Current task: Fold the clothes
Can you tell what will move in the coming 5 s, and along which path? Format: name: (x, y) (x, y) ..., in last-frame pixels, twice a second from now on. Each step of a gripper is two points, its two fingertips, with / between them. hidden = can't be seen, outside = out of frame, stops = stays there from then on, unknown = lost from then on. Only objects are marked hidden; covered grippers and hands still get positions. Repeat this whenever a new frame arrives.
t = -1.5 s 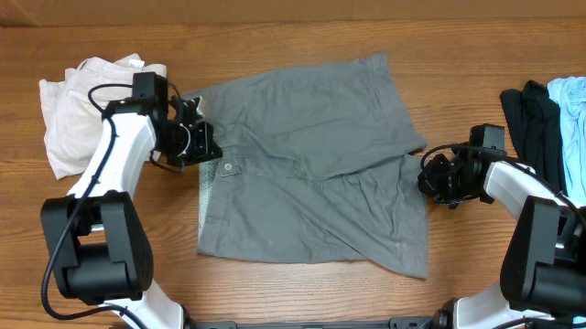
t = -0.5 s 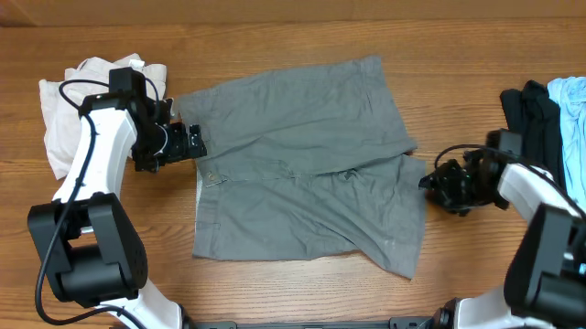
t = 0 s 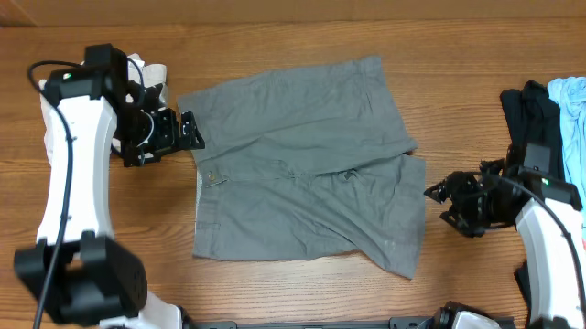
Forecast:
grey shorts: (306, 165) (306, 165) (306, 165) (312, 164) (330, 160) (330, 160) (330, 160) (328, 160) (319, 162) (310, 163) (304, 169)
robot's left gripper: (161, 159)/(202, 145) (150, 186)/(197, 170) (163, 207)/(206, 190) (163, 204)/(206, 188) (164, 206)/(207, 190) (213, 255)/(250, 239) (244, 281)/(263, 268) (262, 280)/(268, 275) (241, 258)/(241, 258) (198, 242)/(198, 242) (187, 247)/(187, 247)
robot's right gripper: (425, 194)/(441, 215) (416, 216)/(430, 235) (413, 210)/(429, 231) (417, 216)/(417, 216) (442, 174)/(459, 200) (461, 186)/(474, 216) (458, 193)/(472, 223) (458, 193)/(472, 223) (457, 196)/(472, 226) (422, 222)/(438, 244) (409, 228)/(409, 228)

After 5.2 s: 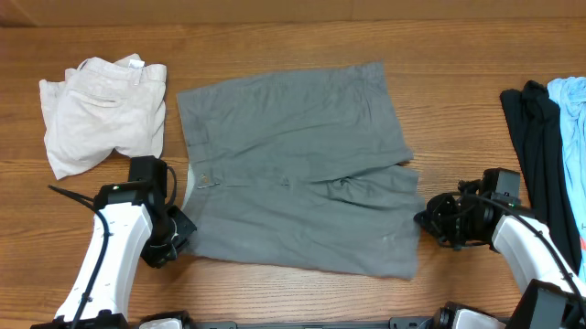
grey shorts: (300, 172) (297, 174) (296, 175) (296, 175) (296, 175) (296, 175) (294, 168) (294, 147) (291, 133) (285, 130) (279, 127)
robot's left gripper: (178, 251)/(178, 251) (173, 252)/(173, 252) (173, 251)/(173, 251) (173, 249)/(173, 249) (173, 248)/(173, 248) (173, 248)/(173, 248) (174, 252)/(174, 252) (167, 217)/(167, 216) (166, 158)/(167, 158) (154, 132)/(155, 132) (142, 124)/(166, 106)
robot's right gripper: (416, 217)/(417, 219) (408, 219)/(425, 244) (415, 229)/(423, 240) (399, 253)/(416, 277) (398, 262)/(407, 275) (389, 272)/(398, 284) (401, 259)/(402, 259) (436, 151)/(436, 151) (412, 61)/(412, 61) (376, 54)/(376, 54) (369, 61)/(375, 70)

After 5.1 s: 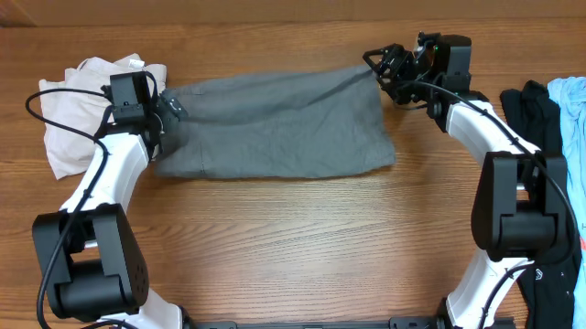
grey shorts: (277, 126) (277, 126) (277, 127) (294, 137) (308, 153) (309, 160) (308, 160) (313, 161) (325, 163) (337, 164) (337, 164)
robot's left gripper: (137, 132)/(171, 107) (147, 165)/(185, 145) (157, 180)/(195, 162) (197, 175)/(199, 174) (192, 194)/(210, 185) (203, 127)/(204, 127) (249, 130)/(249, 130) (215, 125)/(215, 125) (192, 111)/(225, 106) (209, 143)/(244, 135) (231, 143)/(258, 135)
robot's right gripper: (366, 57)/(379, 77) (389, 113)/(410, 139) (375, 137)/(391, 150) (387, 163)/(387, 163) (413, 174)/(444, 201) (423, 152)/(423, 152) (382, 135)/(382, 135) (399, 139)/(404, 145) (405, 123)/(420, 139) (379, 173)/(388, 178) (388, 199)/(388, 199)

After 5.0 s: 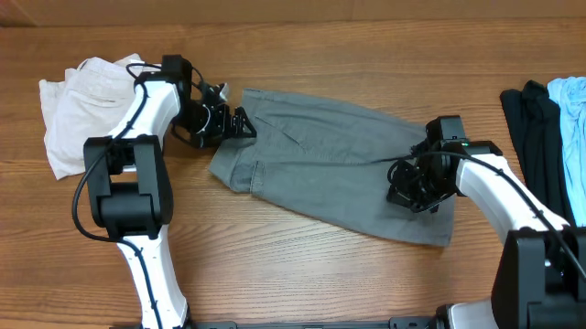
grey shorts: (337, 164) (342, 166) (278, 145) (243, 139) (249, 142) (253, 144) (253, 144) (253, 145) (256, 147) (259, 148) (261, 150)
robot's left gripper: (231, 143)/(258, 135) (255, 149)/(257, 148) (213, 125)/(214, 125) (215, 95)/(217, 95) (256, 119)/(262, 119) (225, 108)/(271, 102) (208, 95)/(208, 95) (216, 132)/(219, 131) (230, 162)/(232, 161) (243, 179)/(243, 179) (241, 178)/(241, 178)
robot's right gripper: (388, 199)/(388, 199) (389, 201)/(389, 201) (389, 204)/(389, 204) (388, 204)/(388, 204) (387, 205)/(387, 205) (383, 199)/(385, 200) (325, 141)/(325, 141) (296, 170)/(296, 170) (305, 139)/(305, 139) (277, 119)/(277, 119) (341, 132)/(341, 133)

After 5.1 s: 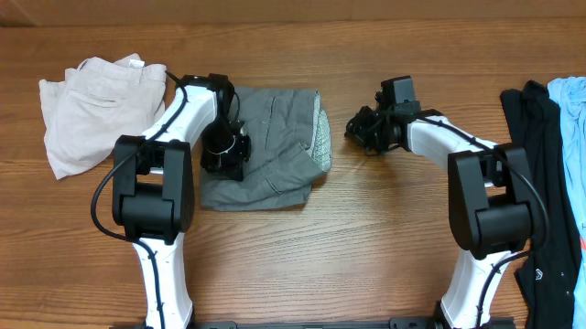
grey shorts: (262, 150) (259, 146) (259, 146) (259, 146) (263, 148) (272, 153) (277, 158) stops
robot's left gripper: (240, 177)/(241, 177) (221, 132)/(243, 129) (213, 135)/(239, 132) (212, 135)/(238, 133) (211, 138)/(238, 135) (207, 138)/(240, 134) (202, 148)/(243, 143) (199, 156)/(234, 143) (219, 157)/(252, 147) (220, 166)/(253, 154) (201, 143)/(239, 132)
robot's right gripper: (346, 135)/(346, 135) (303, 135)/(316, 137) (301, 150)/(307, 150) (298, 159)/(307, 159) (308, 171)/(308, 171) (330, 191)/(338, 191) (349, 183)/(363, 183) (345, 182)/(361, 182) (329, 178)/(347, 177) (327, 155)/(331, 154) (310, 139)/(314, 139)

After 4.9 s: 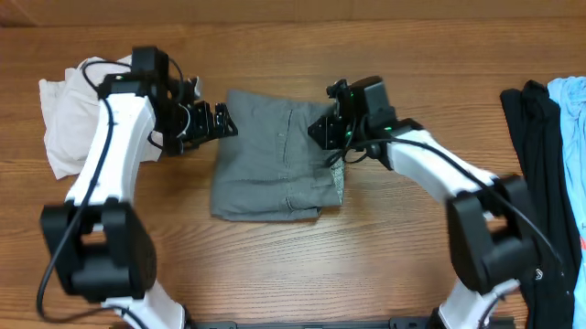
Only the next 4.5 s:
grey shorts: (277, 158) (284, 157) (294, 158) (294, 158) (294, 158) (294, 158) (294, 158) (294, 158) (301, 158) (297, 165)
robot's left gripper: (200, 144)/(237, 132) (222, 161)/(237, 156) (245, 188)/(252, 186) (239, 142)/(246, 140) (223, 148)/(247, 140) (215, 144)/(242, 137) (212, 179)/(243, 168) (234, 186)/(244, 183) (244, 204)/(245, 204) (220, 160)/(227, 156)
robot's right gripper: (310, 132)/(315, 132) (336, 159)/(336, 160) (350, 162)/(350, 162) (342, 151)/(342, 151) (327, 111)/(327, 111) (384, 130)/(384, 130) (374, 138)/(375, 138) (358, 107)/(360, 107) (348, 145)/(348, 145) (342, 185)/(342, 185)

